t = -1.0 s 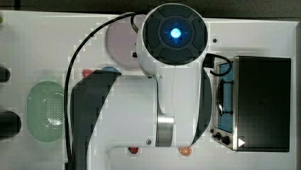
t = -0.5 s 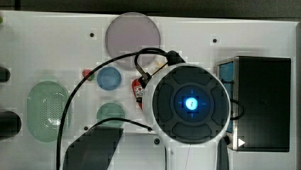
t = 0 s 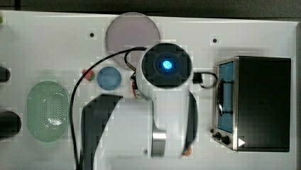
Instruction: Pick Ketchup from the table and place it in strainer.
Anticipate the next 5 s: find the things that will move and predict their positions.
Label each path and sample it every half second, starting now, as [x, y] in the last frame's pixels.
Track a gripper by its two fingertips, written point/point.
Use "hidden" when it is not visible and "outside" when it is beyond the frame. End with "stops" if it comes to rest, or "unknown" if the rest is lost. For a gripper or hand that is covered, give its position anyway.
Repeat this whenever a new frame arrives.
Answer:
red ketchup bottle: [140, 94] [140, 94] [140, 94] [140, 94] [140, 94] [141, 91] [122, 84] [96, 90] [75, 103] [54, 116] hidden
gripper: [166, 102]/[142, 85] [160, 100]/[137, 97] [158, 92]/[136, 94] [156, 96]/[137, 98] [150, 99]/[137, 101] [154, 92]/[139, 93] [136, 84]/[117, 84] [81, 101]/[62, 101] [47, 121]/[28, 121] [55, 121]/[33, 118] [74, 115]/[52, 108]

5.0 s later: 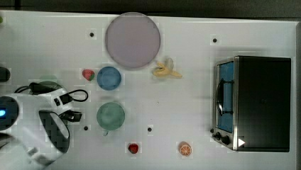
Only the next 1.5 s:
gripper: [76, 114]/[53, 107] [109, 99]/[83, 79] [191, 104]/[173, 73] [200, 110]/[185, 78]

